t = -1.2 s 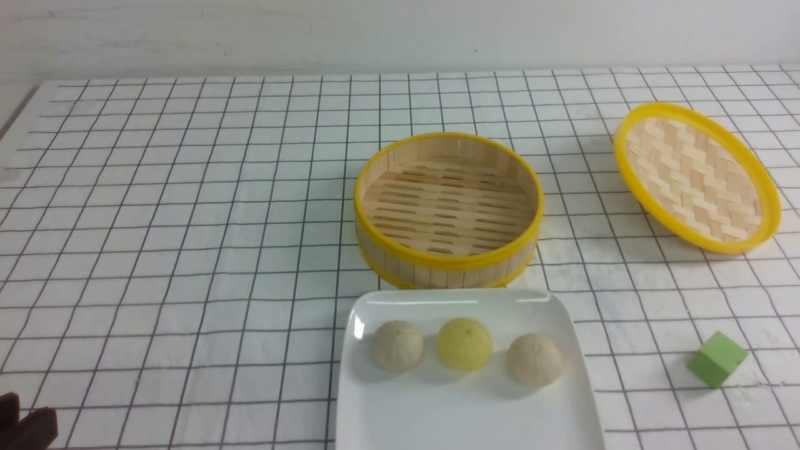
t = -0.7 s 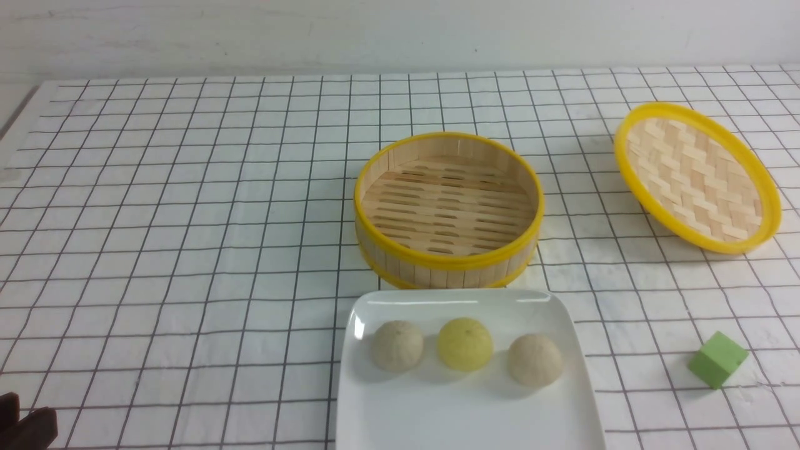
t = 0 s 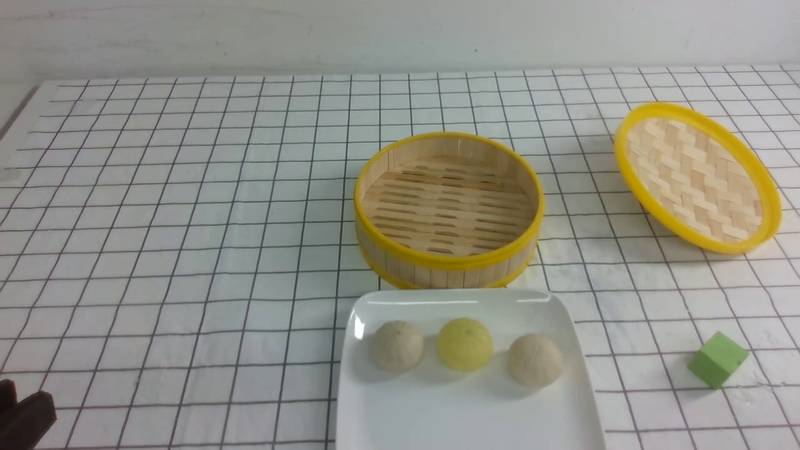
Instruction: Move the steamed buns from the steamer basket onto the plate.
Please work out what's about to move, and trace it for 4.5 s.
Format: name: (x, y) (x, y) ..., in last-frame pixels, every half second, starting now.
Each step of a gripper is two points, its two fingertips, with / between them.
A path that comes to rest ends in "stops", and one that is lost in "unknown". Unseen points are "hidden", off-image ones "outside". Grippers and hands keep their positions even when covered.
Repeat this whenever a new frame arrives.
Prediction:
robot's left gripper: (5, 390)/(40, 403) (111, 435)/(139, 445) outside/(31, 442) outside/(18, 449) outside stops

